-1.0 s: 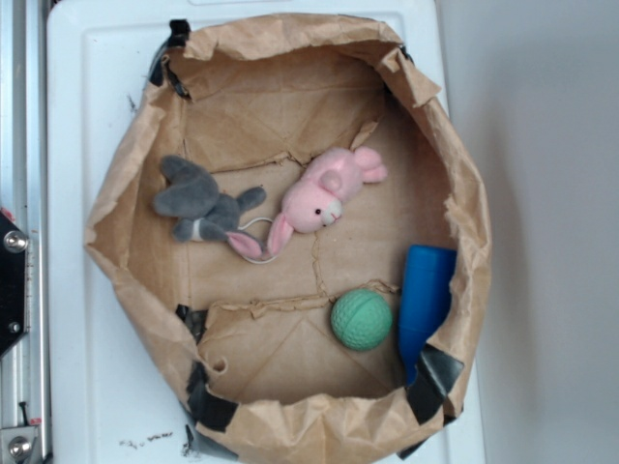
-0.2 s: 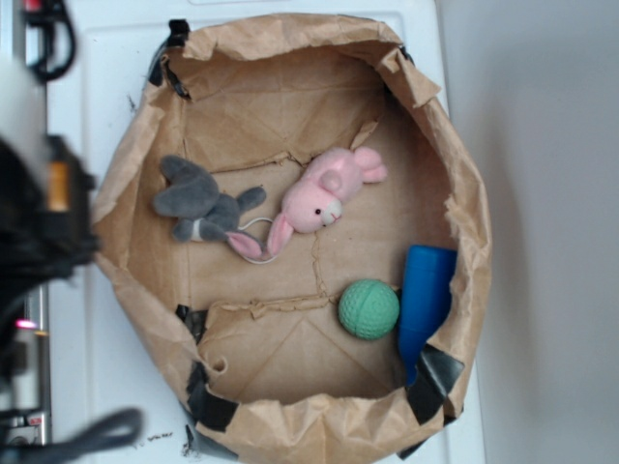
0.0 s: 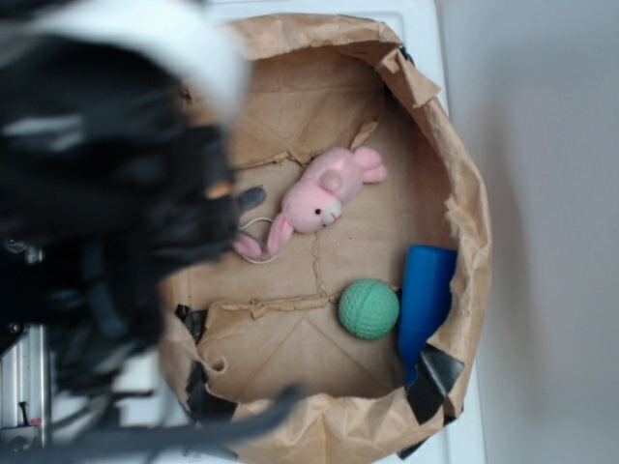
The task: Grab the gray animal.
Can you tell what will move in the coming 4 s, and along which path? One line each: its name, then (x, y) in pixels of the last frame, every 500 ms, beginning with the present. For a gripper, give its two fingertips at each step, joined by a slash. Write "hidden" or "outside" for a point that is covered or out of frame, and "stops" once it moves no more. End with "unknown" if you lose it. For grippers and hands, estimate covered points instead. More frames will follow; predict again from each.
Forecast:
gray plush animal: (201, 203) hidden (201, 203) (201, 203) (201, 203) (192, 207) (175, 215) (169, 224) (204, 242)
black robot gripper: (102, 188)/(92, 271) (218, 180)/(202, 259) (253, 179)/(237, 256) (243, 181)/(227, 250) (232, 183)/(217, 244) (217, 189)/(204, 241) (201, 198)/(190, 239) (195, 209)/(185, 242) (232, 224)/(221, 262)

